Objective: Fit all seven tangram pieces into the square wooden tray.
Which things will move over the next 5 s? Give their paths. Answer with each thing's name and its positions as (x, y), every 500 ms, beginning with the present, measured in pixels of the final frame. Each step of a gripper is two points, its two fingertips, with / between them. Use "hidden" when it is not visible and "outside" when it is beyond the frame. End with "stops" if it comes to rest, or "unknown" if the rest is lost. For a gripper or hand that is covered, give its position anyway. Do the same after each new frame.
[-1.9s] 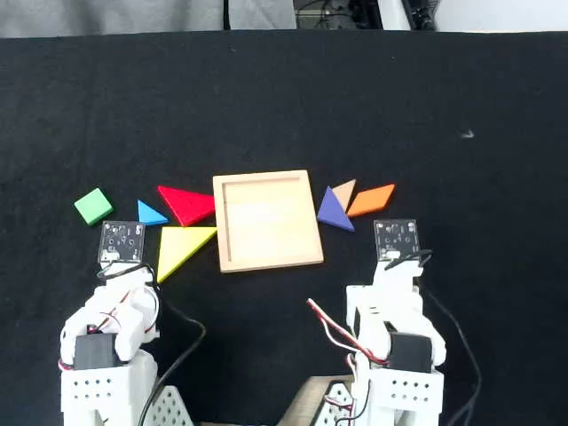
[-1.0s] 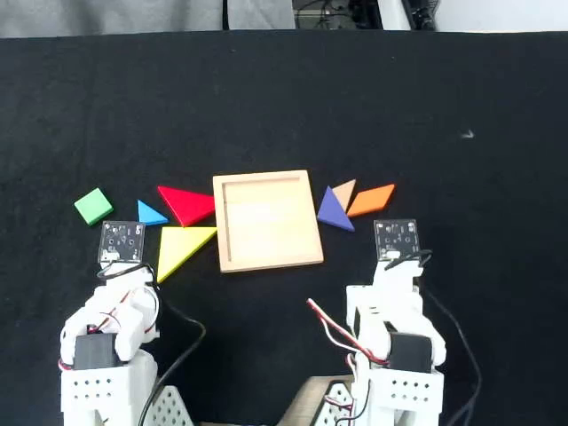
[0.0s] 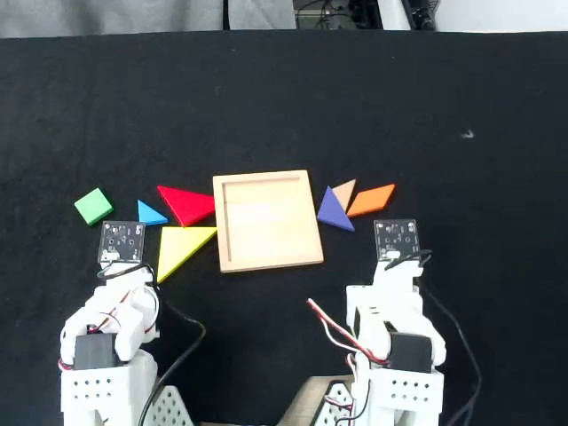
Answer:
left gripper: (140, 275)/(149, 277) (140, 275)/(149, 277) (137, 272)/(147, 274) (116, 254)/(132, 254) (97, 224)/(123, 224) (127, 210)/(169, 212) (139, 202)/(184, 192) (153, 213)/(192, 184) (165, 214)/(203, 174) (170, 212)/(206, 169) (173, 215)/(205, 181)
right gripper: (378, 273)/(389, 272) (378, 273)/(389, 272) (378, 273)/(389, 272) (378, 271)/(389, 271) (374, 257)/(390, 257) (360, 234)/(389, 233) (342, 238)/(368, 233) stops

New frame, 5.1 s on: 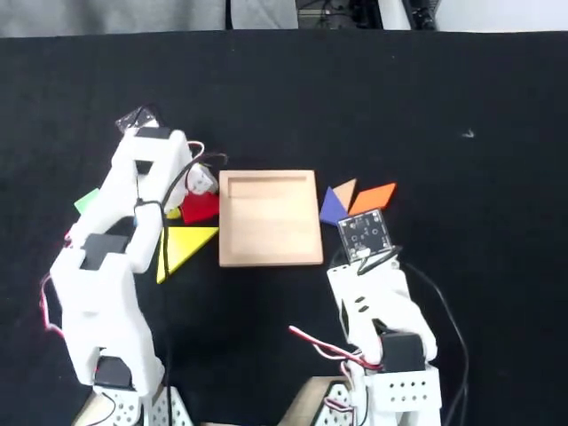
square wooden tray: (270, 218) (270, 221) (271, 225) (282, 228) (294, 231) (304, 233) stops
large red triangle: (193, 202) (199, 219) (205, 236) (210, 237) (216, 239) (219, 239) (213, 237) (189, 223) (183, 220) stops
large yellow triangle: (179, 247) (178, 258) (177, 269) stops
medium purple triangle: (335, 213) (335, 213) (335, 213) (345, 214) (355, 216) (363, 217) stops
small tan triangle: (344, 193) (344, 193) (344, 193) (348, 192) (353, 191) stops
orange parallelogram: (372, 199) (372, 199) (372, 199) (377, 195) (383, 191) (387, 188) stops
left gripper: (173, 216)/(205, 184) (173, 215)/(198, 198) (173, 214)/(191, 212) (190, 217)/(210, 222) (206, 220)/(229, 232) (220, 223)/(244, 241) (222, 225)/(240, 250) (171, 176)/(191, 193) (161, 186)/(189, 210) (158, 202)/(197, 223) (151, 205)/(198, 227)

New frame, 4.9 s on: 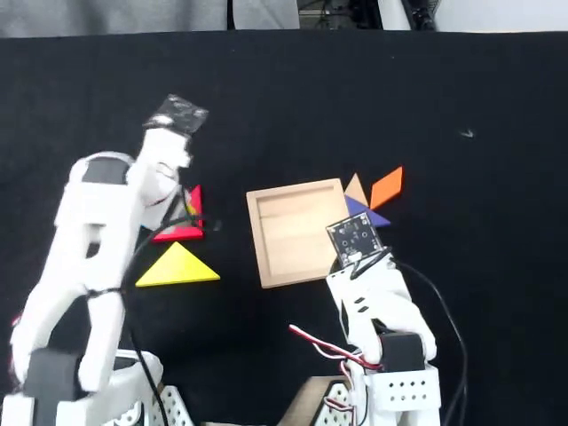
left gripper: (150, 206)/(196, 227) (157, 203)/(204, 228) (161, 201)/(208, 230) (163, 200)/(200, 240) (163, 199)/(183, 228) (163, 197)/(185, 238) (163, 199)/(188, 245) (165, 200)/(185, 240) (167, 199)/(182, 247) (168, 198)/(181, 251) (168, 194)/(178, 229)

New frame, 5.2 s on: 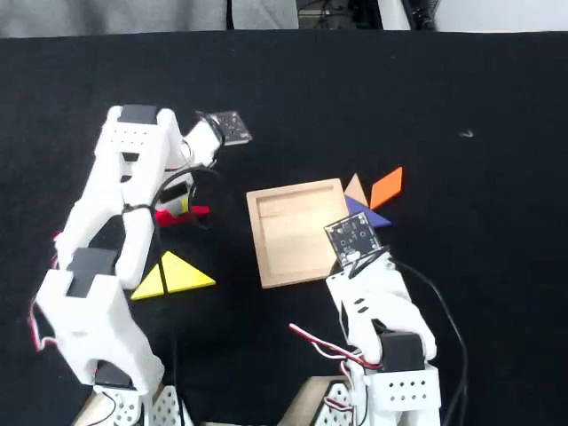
square wooden tray: (304, 233) (304, 233) (304, 233) (304, 233) (304, 233) (304, 233) (292, 230) (266, 216) (253, 215) stops
large red triangle: (178, 213) (178, 213) (174, 211) (199, 225) (272, 238) (274, 243) (257, 234) (227, 215) (214, 213) (214, 212) (219, 213)
left gripper: (169, 193)/(177, 217) (171, 205)/(178, 225) (168, 205)/(174, 219) (201, 206)/(212, 213) (269, 217)/(281, 220) (268, 221)/(280, 225) (248, 218)/(264, 219) (218, 200)/(234, 202) (207, 198)/(221, 201) (205, 198)/(223, 201) (213, 202)/(231, 206)
right gripper: (338, 252)/(358, 244) (338, 252)/(358, 244) (338, 252)/(358, 244) (345, 248)/(364, 241) (382, 235)/(402, 235) (382, 235)/(402, 235) (382, 235)/(402, 235) (377, 235)/(398, 234) stops

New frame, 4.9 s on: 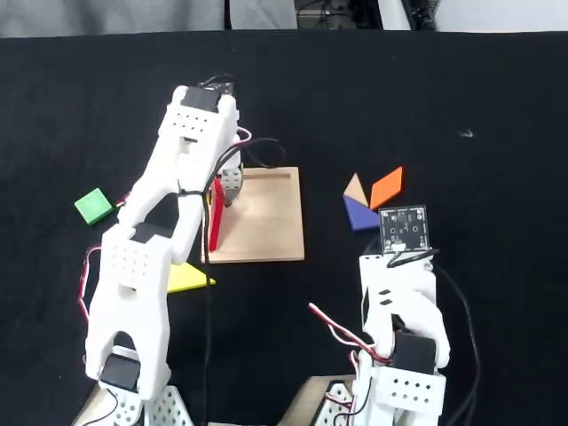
square wooden tray: (253, 215) (253, 215) (253, 215) (253, 215) (245, 210) (240, 207) stops
large red triangle: (217, 212) (230, 216) (233, 218) (233, 218) (221, 210) (214, 204) stops
left gripper: (209, 202)/(227, 206) (226, 200)/(248, 204) (263, 225)/(281, 241) (258, 230)/(277, 245) (243, 221)/(262, 231) (226, 203)/(245, 212) (188, 208)/(207, 214) (133, 229)/(150, 227) (100, 242)/(117, 236) stops
right gripper: (376, 236)/(397, 235) (375, 238)/(395, 236) (375, 238)/(395, 236) (375, 238)/(395, 236) (375, 238)/(395, 236) (375, 238)/(395, 236) (378, 234)/(398, 232) (382, 229)/(403, 226) (379, 225)/(400, 219) (365, 224)/(384, 213) (351, 224)/(368, 207)

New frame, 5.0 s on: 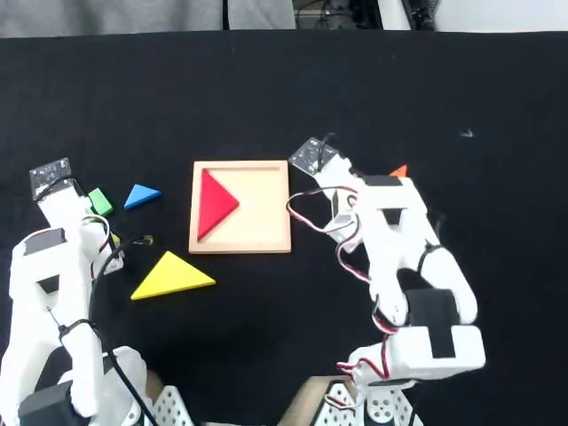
right gripper: (351, 224)/(368, 207) (344, 221)/(362, 205) (337, 218)/(356, 204) (329, 216)/(349, 202) (316, 220)/(339, 201) (311, 223)/(335, 202) (311, 219)/(334, 198) (306, 230)/(328, 209) (302, 225)/(324, 205) (298, 223)/(320, 203) (295, 220)/(316, 201)

